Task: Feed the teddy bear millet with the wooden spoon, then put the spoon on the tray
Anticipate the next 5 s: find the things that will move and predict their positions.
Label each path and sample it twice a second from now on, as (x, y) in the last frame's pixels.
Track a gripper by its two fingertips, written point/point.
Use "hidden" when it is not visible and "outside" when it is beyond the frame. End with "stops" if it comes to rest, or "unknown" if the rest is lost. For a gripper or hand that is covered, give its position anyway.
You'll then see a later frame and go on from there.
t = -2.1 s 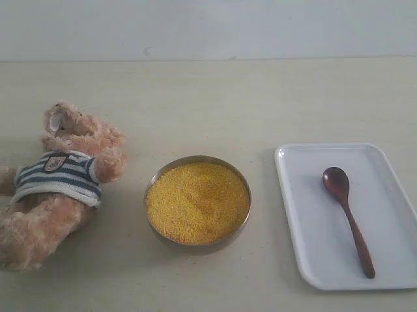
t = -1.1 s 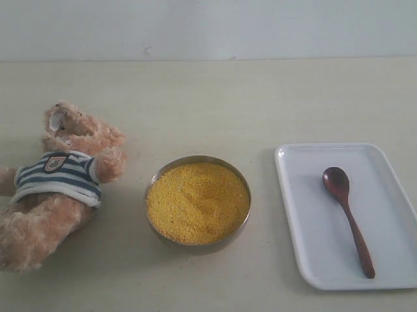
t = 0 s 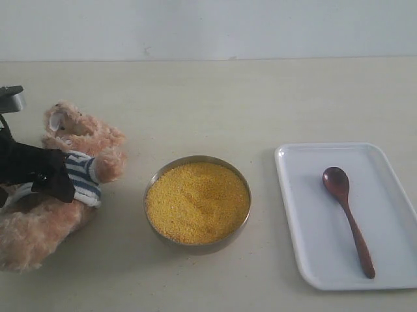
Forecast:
teddy bear in striped sweater: (57, 185) (58, 188) (62, 178) (68, 164) (76, 182) (79, 189) (80, 189) (80, 189) (79, 189) (71, 185) (63, 179)
dark wooden spoon: (349, 214) (349, 214) (349, 214) (349, 214) (349, 214) (349, 214) (349, 214) (352, 214) (346, 162) (285, 142) (242, 149)
robot's left gripper: (5, 202)/(68, 196) (17, 217)/(78, 210) (35, 220)/(61, 217) (29, 193)/(48, 204) (16, 200)/(27, 223) (17, 205)/(25, 230) (19, 205)/(27, 230) (19, 205)/(27, 230) (19, 204)/(28, 229) (3, 203)/(14, 227) outside/(6, 224)
robot's right gripper: outside outside outside outside outside outside (351, 219)/(390, 213) (343, 237)/(374, 233) (356, 181)/(362, 178) (308, 132)/(309, 123) (254, 149)/(250, 142)

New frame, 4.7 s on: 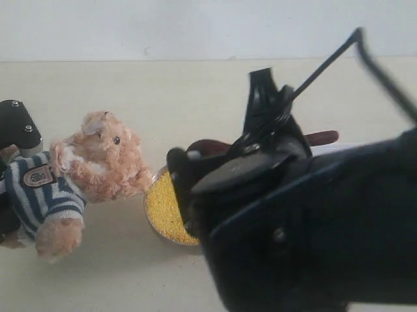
teddy bear in striped sweater: (67, 183) (61, 177) (60, 175) (61, 175) (61, 173) (62, 172) stops
dark wooden spoon: (257, 146) (234, 151) (232, 154) (235, 158) (230, 171) (226, 192) (225, 204) (216, 201) (214, 200) (211, 194) (207, 187)
robot's left gripper: (2, 202)/(13, 226) outside/(7, 222) outside/(7, 220) outside/(8, 219) outside/(9, 218) outside/(11, 218) outside/(13, 218) outside/(15, 218) outside/(15, 218) outside/(15, 218) (3, 199)/(18, 221)
robot's right gripper: (278, 149)/(276, 141) (248, 146)/(243, 140) (257, 131)/(252, 126) (247, 142)/(241, 138) (248, 160)/(243, 154) (256, 186)/(252, 180) (253, 213)/(251, 206) (235, 211)/(235, 203) (235, 211)/(235, 203) (243, 206)/(244, 199) (244, 205)/(246, 198)

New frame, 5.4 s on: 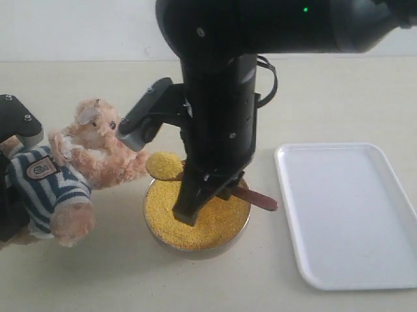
teddy bear in striped sweater: (66, 174) (66, 174) (66, 174) (66, 174) (67, 172) (67, 171) (63, 167) (53, 158) (49, 156) (48, 163) (48, 174)
dark wooden spoon: (204, 181) (152, 148) (124, 137) (130, 119) (125, 108) (123, 110) (171, 117) (291, 124) (338, 189) (325, 200) (316, 207)
robot's left gripper: (6, 202)/(22, 222) (6, 202)/(23, 222) (6, 202)/(23, 222) (6, 202)/(23, 222) (7, 202)/(23, 222) (9, 203)/(27, 222) (10, 202)/(28, 221) (1, 191)/(27, 201) (5, 186)/(33, 191) (1, 193)/(31, 196) (14, 214)/(43, 214)
robot's right gripper: (224, 195)/(227, 188) (156, 156)/(160, 150) (143, 148)/(147, 142) (157, 124)/(160, 118) (148, 114)/(149, 107) (149, 104)/(149, 97) (151, 105)/(152, 97) (276, 100)/(282, 95) (345, 220)/(352, 219) (330, 227)/(352, 225) (324, 185)/(369, 181)

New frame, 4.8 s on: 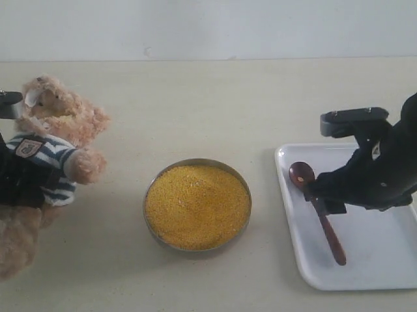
teddy bear in striped sweater: (47, 168) (49, 183) (52, 187) (54, 174) (46, 205) (41, 195) stops
robot's left gripper: (8, 201)/(38, 203) (22, 220)/(52, 219) (14, 220)/(63, 217) outside/(50, 191) outside/(50, 194) outside/(33, 153) outside outside outside outside outside
robot's right gripper: (320, 209)/(363, 204) (334, 172)/(381, 167) (335, 173)/(382, 167) (336, 170)/(384, 164) (342, 167)/(391, 161) (346, 163)/(385, 158) outside outside stops

